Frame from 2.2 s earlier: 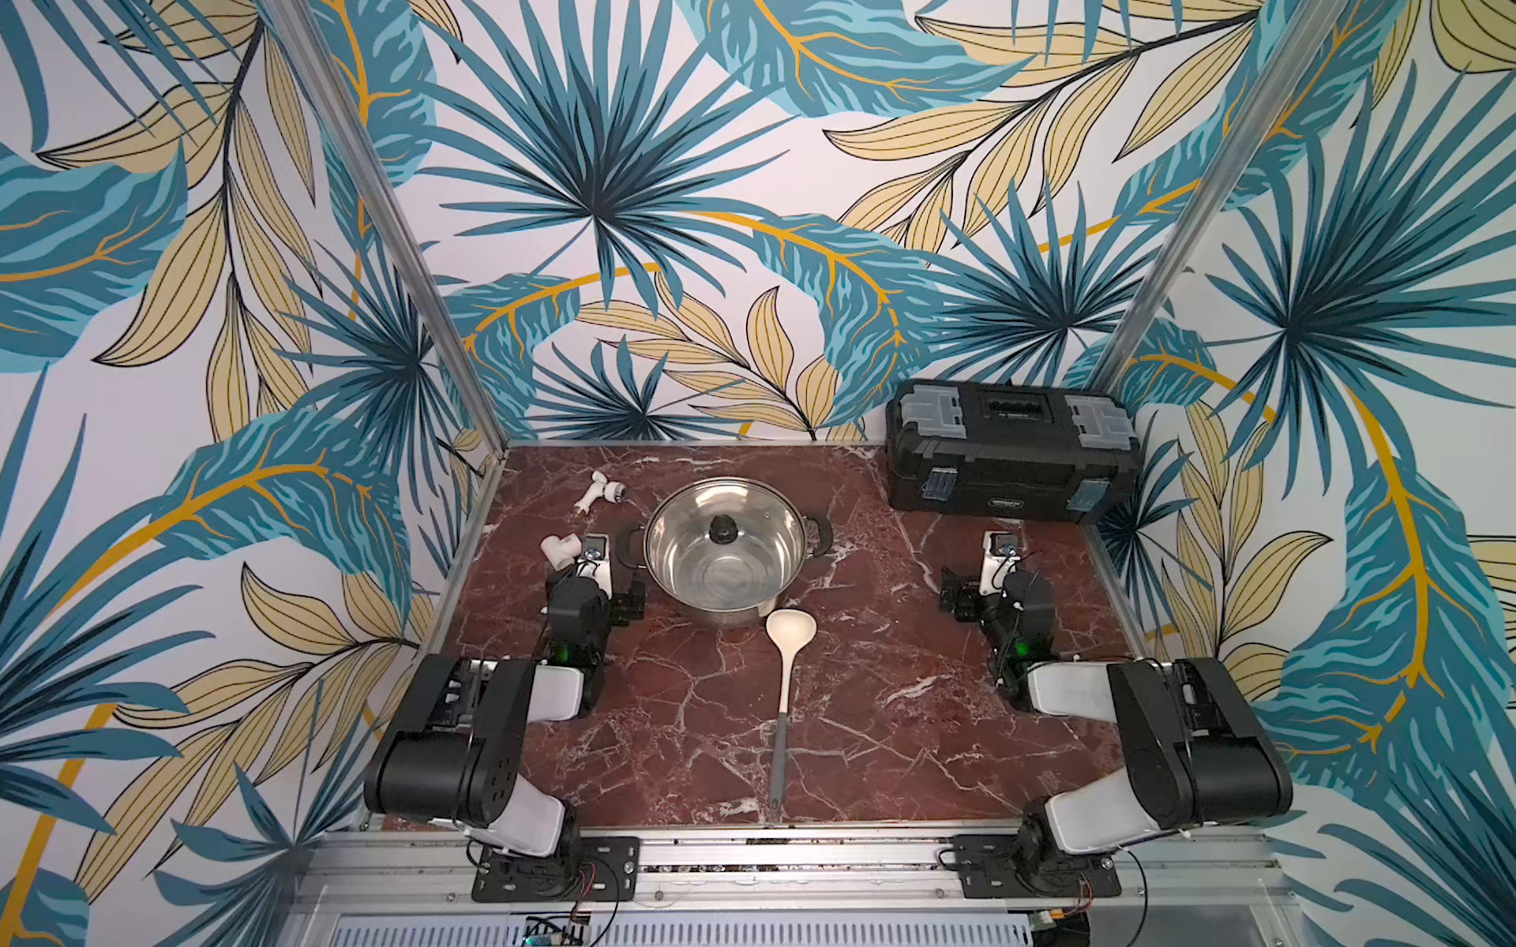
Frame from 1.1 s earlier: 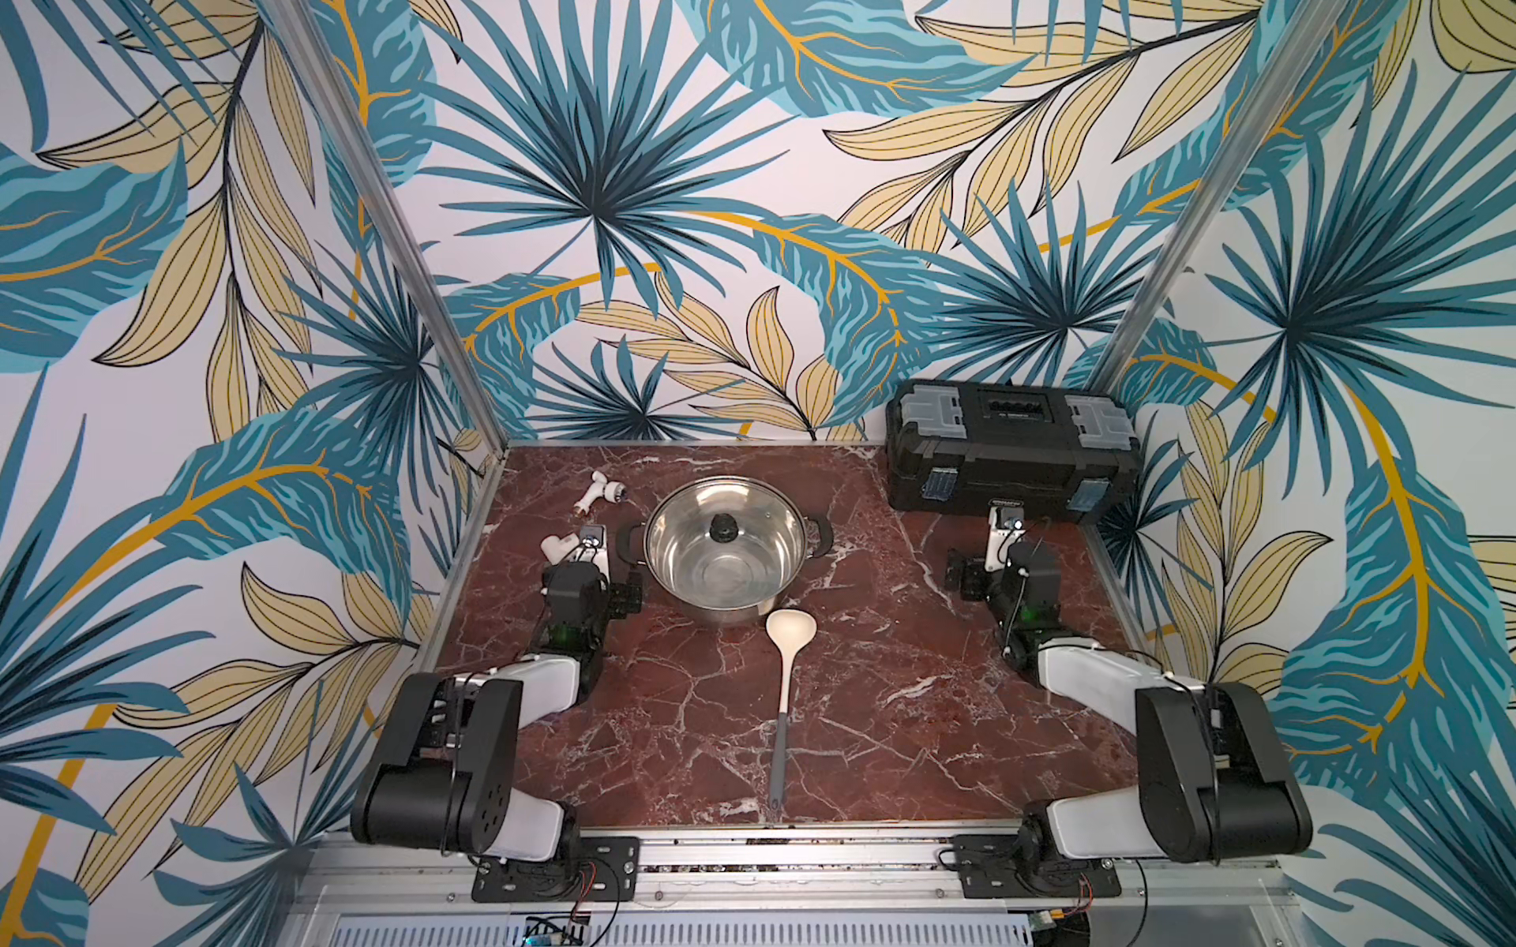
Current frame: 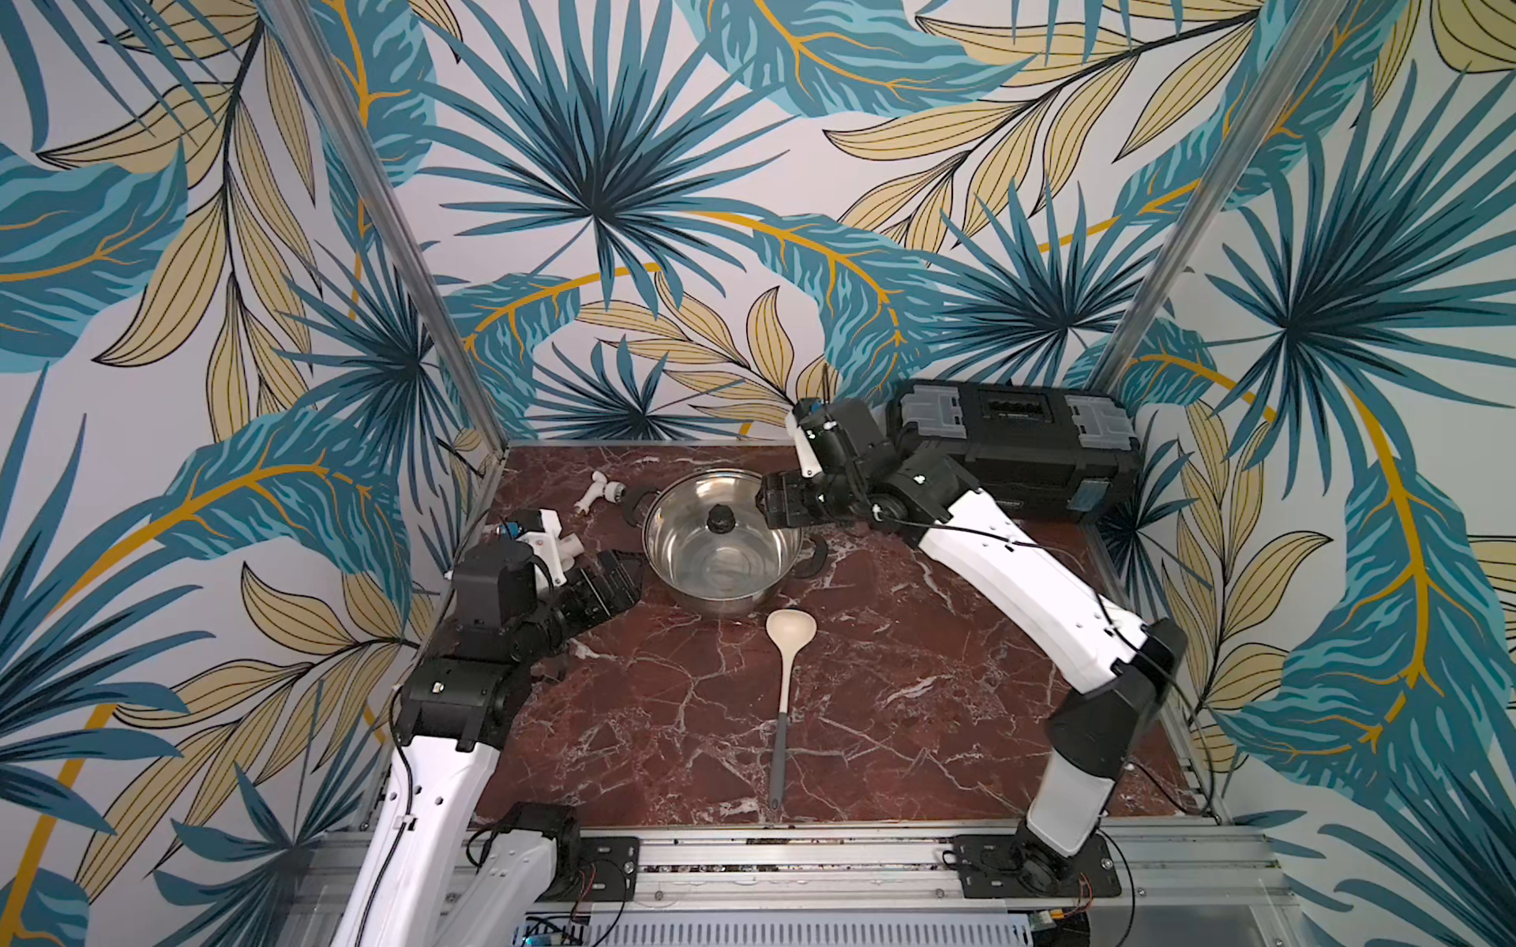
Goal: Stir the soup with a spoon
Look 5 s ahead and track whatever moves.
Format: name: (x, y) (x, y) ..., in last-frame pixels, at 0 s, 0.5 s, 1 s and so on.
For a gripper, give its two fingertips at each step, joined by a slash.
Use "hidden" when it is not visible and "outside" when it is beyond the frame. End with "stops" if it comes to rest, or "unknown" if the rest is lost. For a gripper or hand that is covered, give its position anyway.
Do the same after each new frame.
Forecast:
glass pot lid with black knob: (723, 533) (723, 533) (723, 533) (723, 533) (723, 533) (724, 530) (757, 523) (886, 562) (967, 676) (946, 678) (940, 682)
robot's left gripper: (594, 585)/(645, 558) (606, 596)/(653, 567) (603, 602)/(649, 572) (604, 607)/(650, 576) (606, 608)/(651, 575) (607, 610)/(652, 576) (608, 610)/(652, 576) (621, 603)/(663, 572) (687, 683)/(735, 665) (703, 707)/(758, 697) (742, 699)/(789, 704)
robot's right gripper: (759, 500)/(808, 494) (716, 509)/(755, 504) (705, 513)/(742, 509) (703, 507)/(737, 502) (702, 515)/(732, 511) (706, 514)/(729, 510) (723, 474)/(748, 470) (898, 540)/(926, 539) (960, 647)/(986, 654) (935, 648)/(959, 656) (918, 649)/(968, 670)

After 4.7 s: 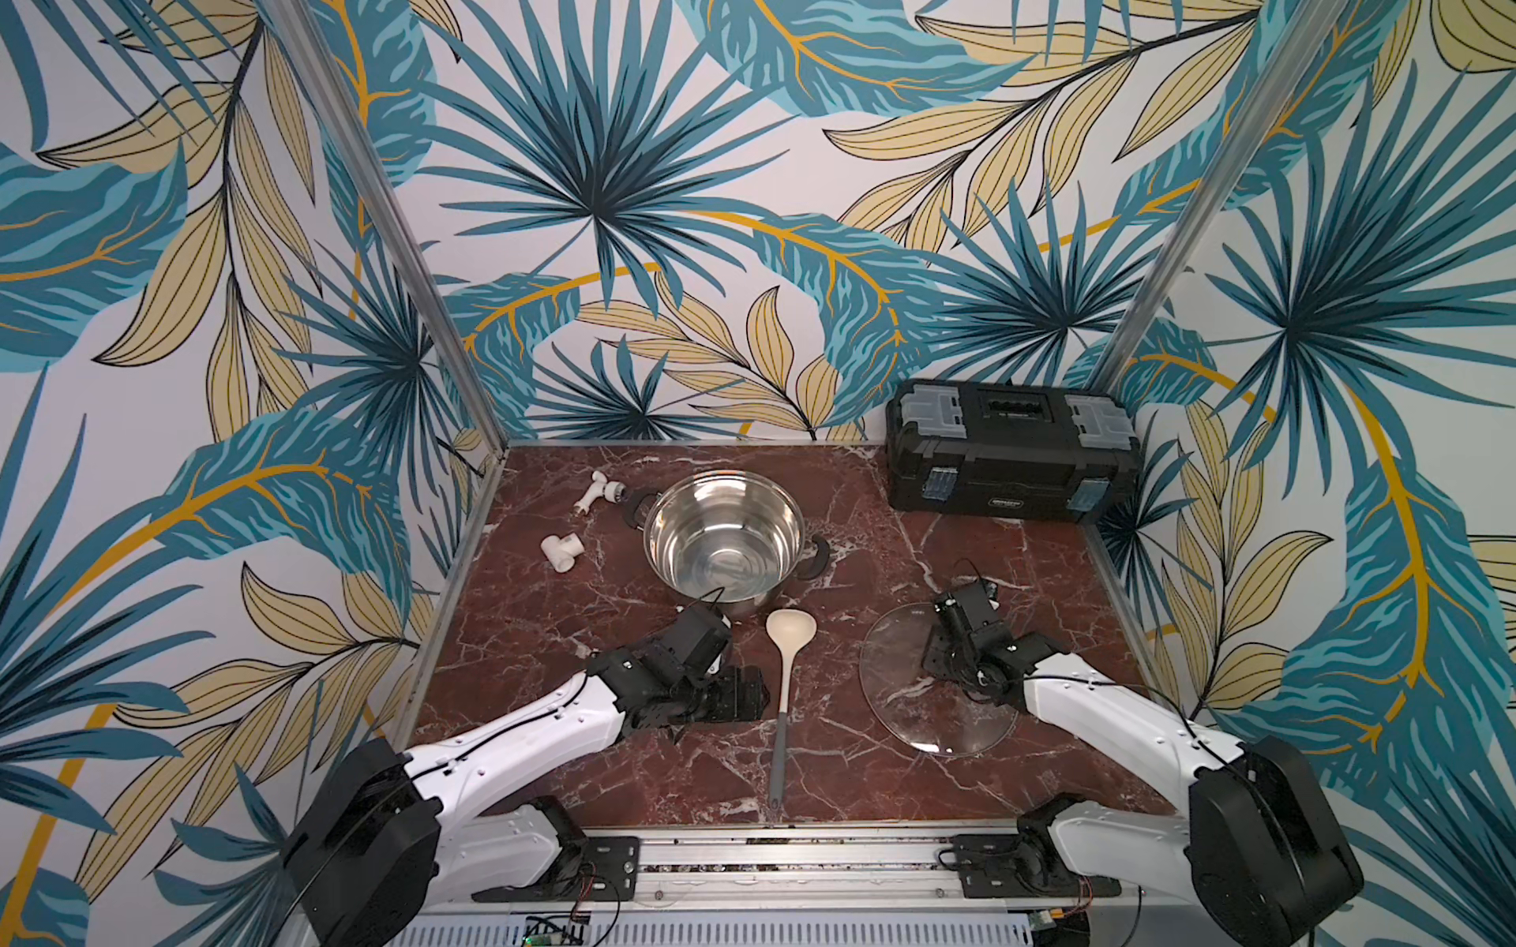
cream spoon with grey handle: (784, 698) (784, 698) (785, 699) (806, 702) (829, 685) (795, 571) (765, 504) (733, 504) (702, 503) (689, 507) (685, 511)
robot's left gripper: (714, 703)/(769, 700) (760, 701)/(798, 709) (767, 699)/(798, 705) (801, 720)/(807, 721) (841, 700)/(848, 702) (821, 578)/(827, 578) (781, 529)/(784, 527) (763, 537)/(764, 534) (727, 526)/(727, 523) (712, 515)/(711, 512) (711, 519)/(710, 516)
robot's right gripper: (929, 650)/(962, 662) (920, 643)/(972, 665) (940, 598)/(989, 622) (948, 595)/(997, 618) (936, 583)/(984, 598) (868, 588)/(896, 597) (810, 593)/(833, 597) (805, 580)/(822, 589) (784, 557)/(794, 569) (765, 552)/(774, 564) (747, 554)/(753, 564)

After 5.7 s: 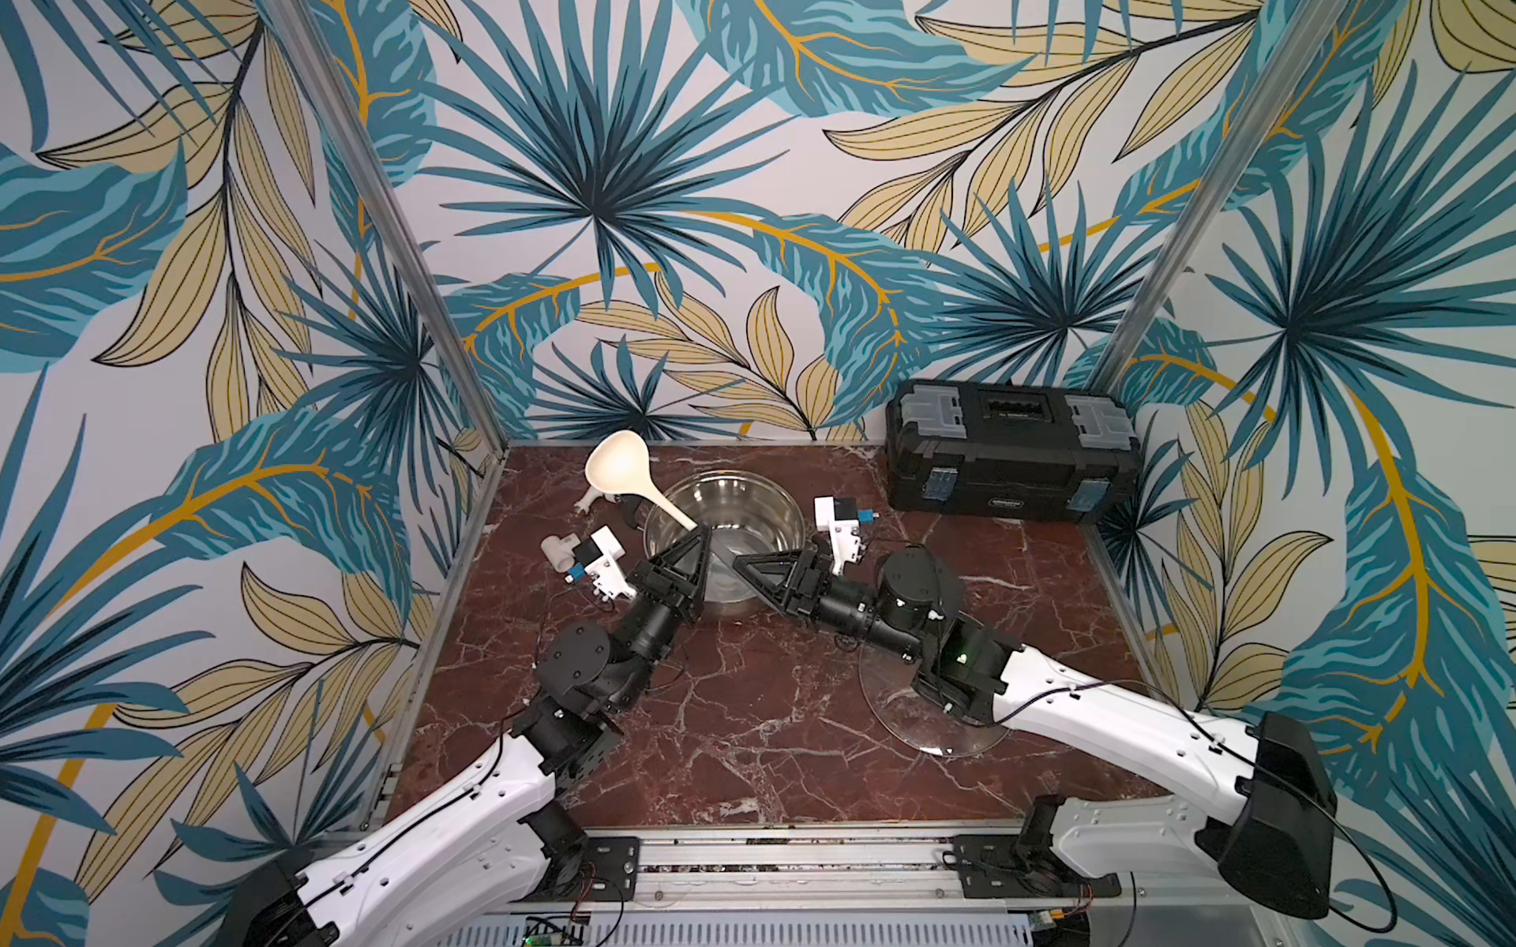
cream spoon with grey handle: (680, 516) (680, 518) (678, 520) (676, 525) (712, 529) (776, 522) (771, 532) (749, 547) (727, 561) (764, 556) (768, 543)
robot's left gripper: (706, 531)/(705, 528) (705, 534)/(704, 531) (703, 536)/(702, 532) (701, 540)/(700, 536) (673, 589)/(691, 545) (627, 596)/(699, 588) (607, 589)/(684, 605) (630, 595)/(703, 610) (631, 595)/(704, 608) (635, 594)/(707, 605) (643, 600)/(714, 611)
robot's right gripper: (735, 561)/(742, 571) (735, 564)/(739, 570) (729, 568)/(733, 574) (728, 576)/(730, 578) (782, 479)/(787, 480) (807, 532)/(813, 530) (799, 531)/(805, 528) (769, 532)/(775, 529) (744, 581)/(749, 578) (792, 577)/(797, 575) (789, 556)/(795, 553)

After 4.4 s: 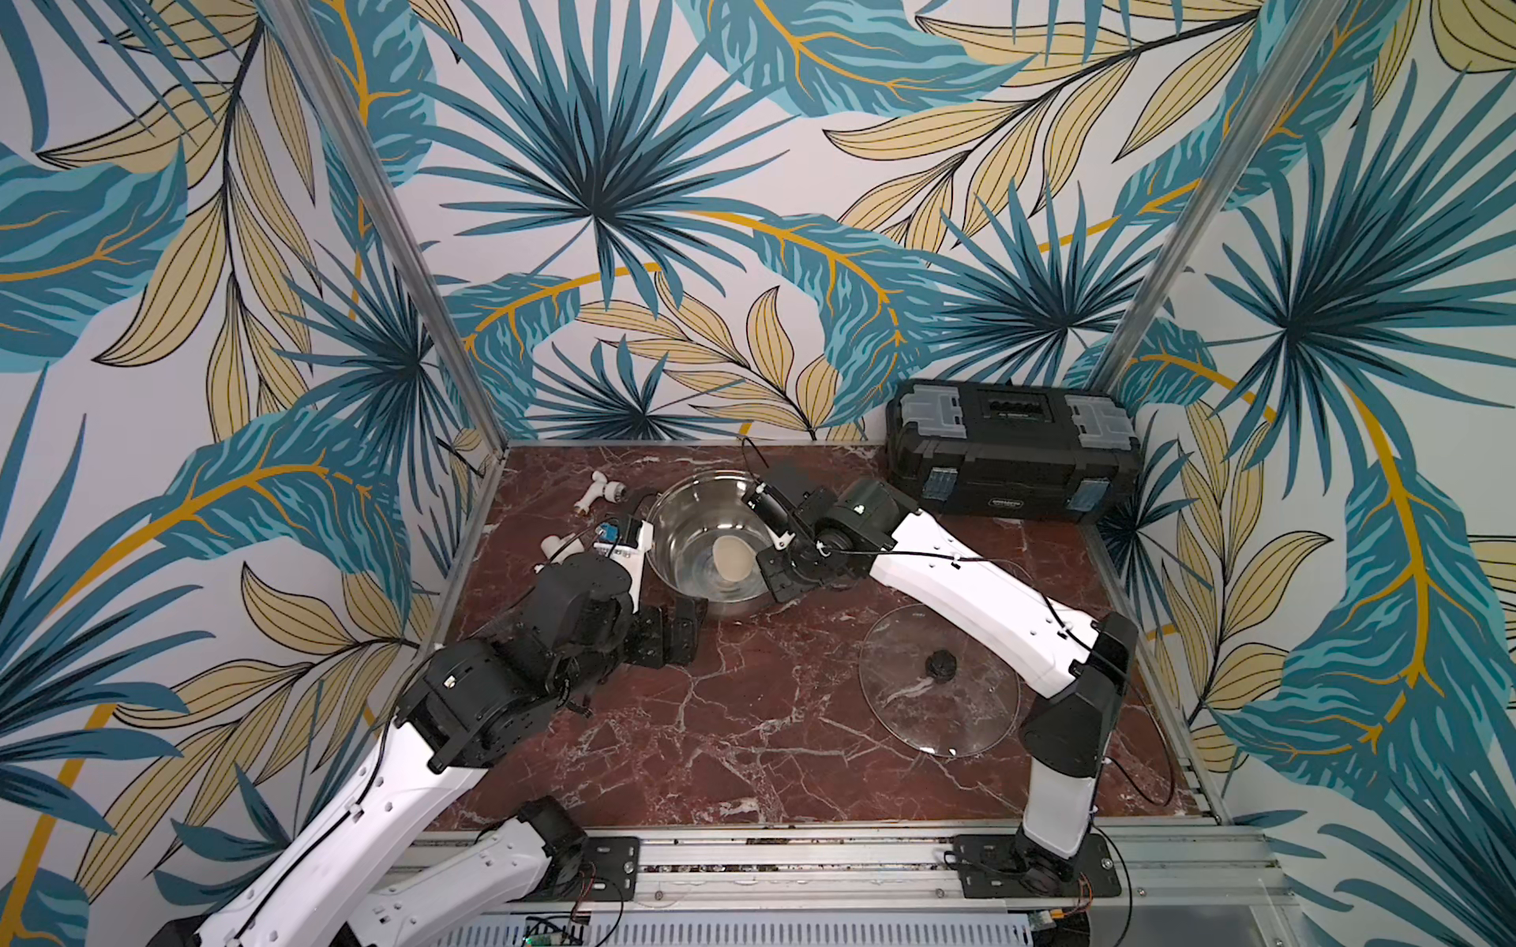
cream spoon with grey handle: (760, 559) (777, 545) (734, 537) (741, 556) (774, 544) (747, 535) (730, 558) (751, 561) (770, 550) (741, 558) (750, 569)
robot's left gripper: (633, 594)/(706, 605) (641, 600)/(711, 611) (657, 601)/(724, 618) (669, 588)/(734, 617) stops
robot's right gripper: (782, 578)/(788, 575) (795, 564)/(801, 562) (750, 553)/(756, 550) (759, 579)/(765, 577) (792, 561)/(798, 558) (757, 549)/(763, 546) (738, 577)/(744, 575) (773, 582)/(779, 580) (794, 566)/(800, 564) (758, 571)/(763, 569) (767, 594)/(772, 592)

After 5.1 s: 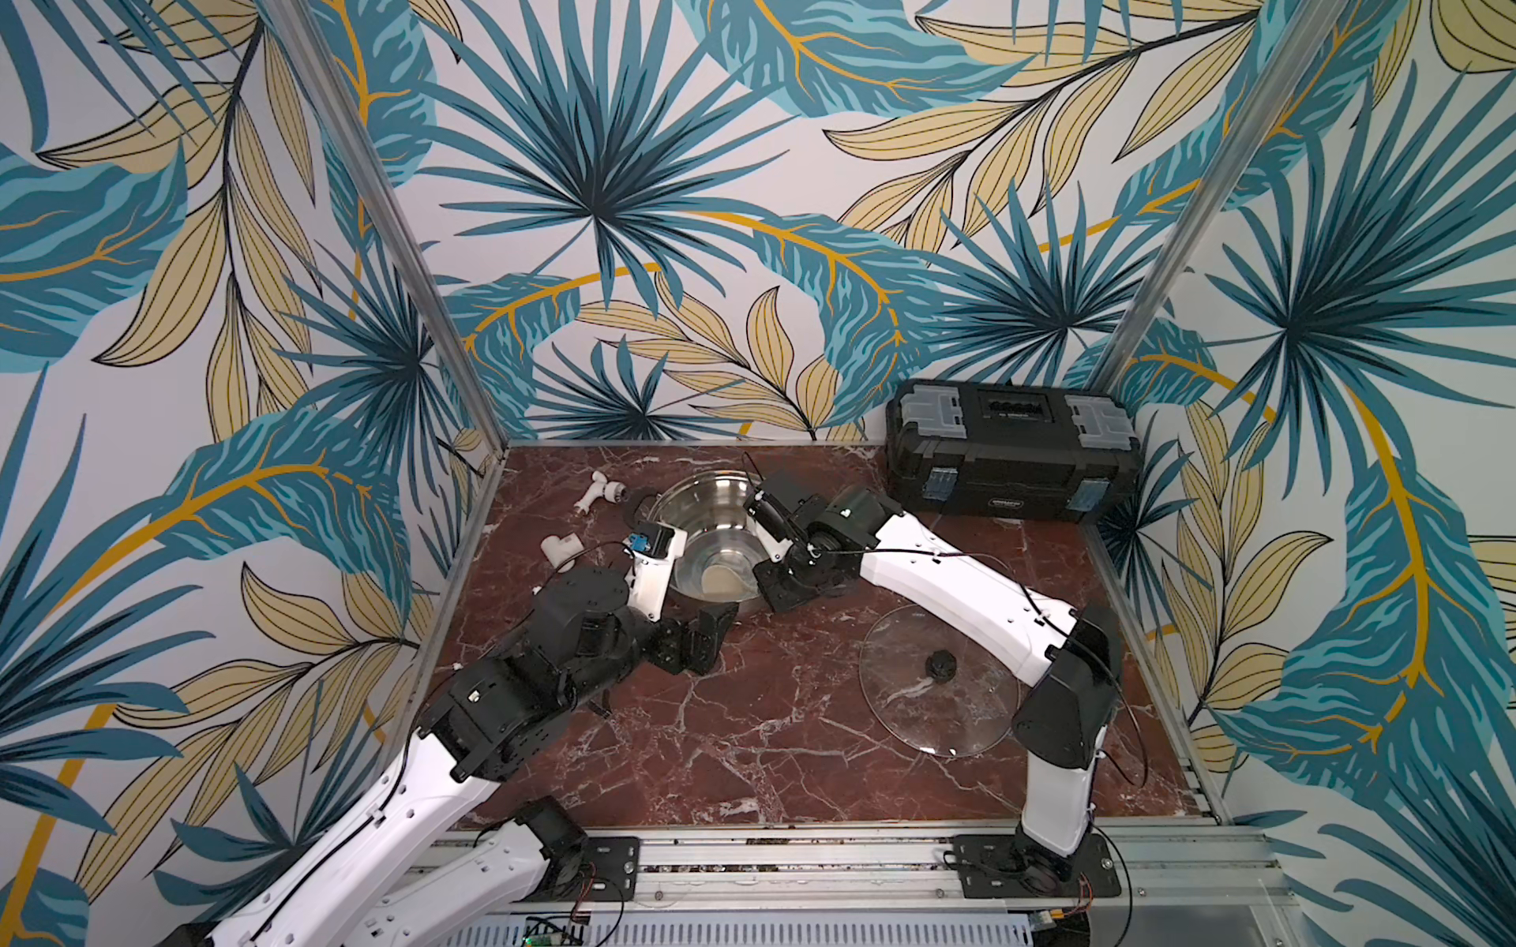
cream spoon with grey handle: (753, 571) (748, 559) (743, 547) (751, 567) (774, 552) (749, 540) (739, 566) (787, 566) (756, 549) (747, 559) (777, 563)
robot's right gripper: (775, 597)/(781, 594) (807, 584)/(813, 581) (766, 555)/(772, 552) (767, 588)/(772, 585) (800, 572)/(805, 569) (767, 552)/(772, 550) (760, 583)/(765, 581) (807, 584)/(813, 581) (781, 552)/(786, 549) (757, 576)/(762, 573) (803, 583)/(808, 580)

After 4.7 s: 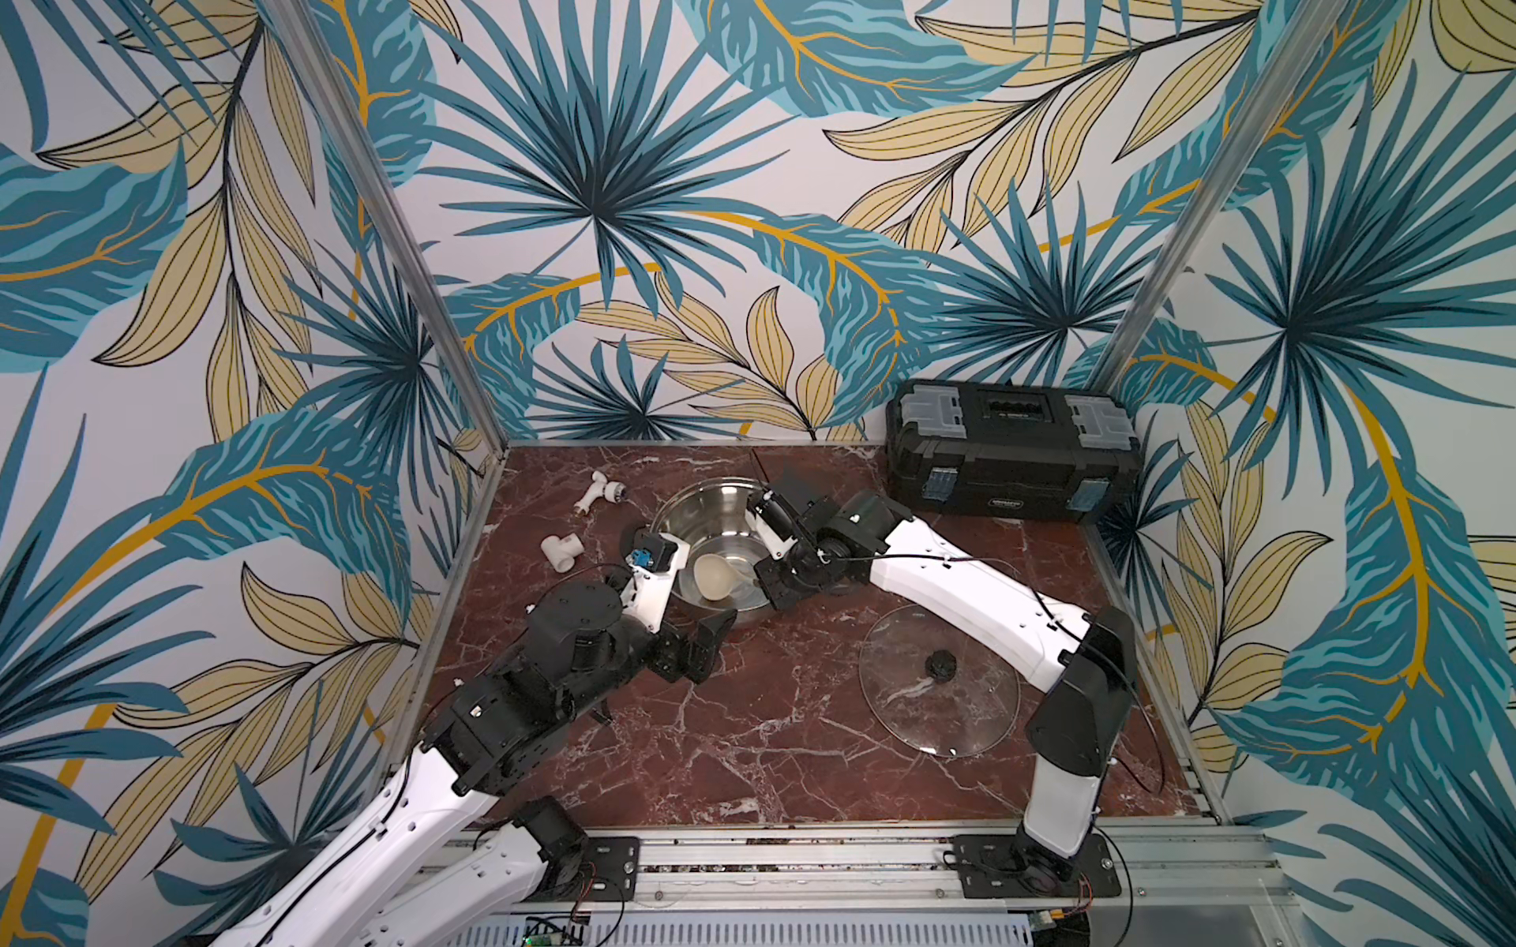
cream spoon with grey handle: (749, 571) (796, 559) (759, 552) (737, 551) (771, 563) (787, 542) (789, 551) (790, 560) (782, 566) (758, 566) (748, 567)
robot's right gripper: (772, 589)/(777, 587) (815, 575)/(821, 572) (781, 548)/(787, 546) (754, 576)/(759, 573) (800, 583)/(806, 580) (796, 554)/(802, 551) (759, 560)/(764, 558) (785, 587)/(790, 584) (810, 571)/(815, 568) (765, 556)/(770, 553) (768, 589)/(773, 586)

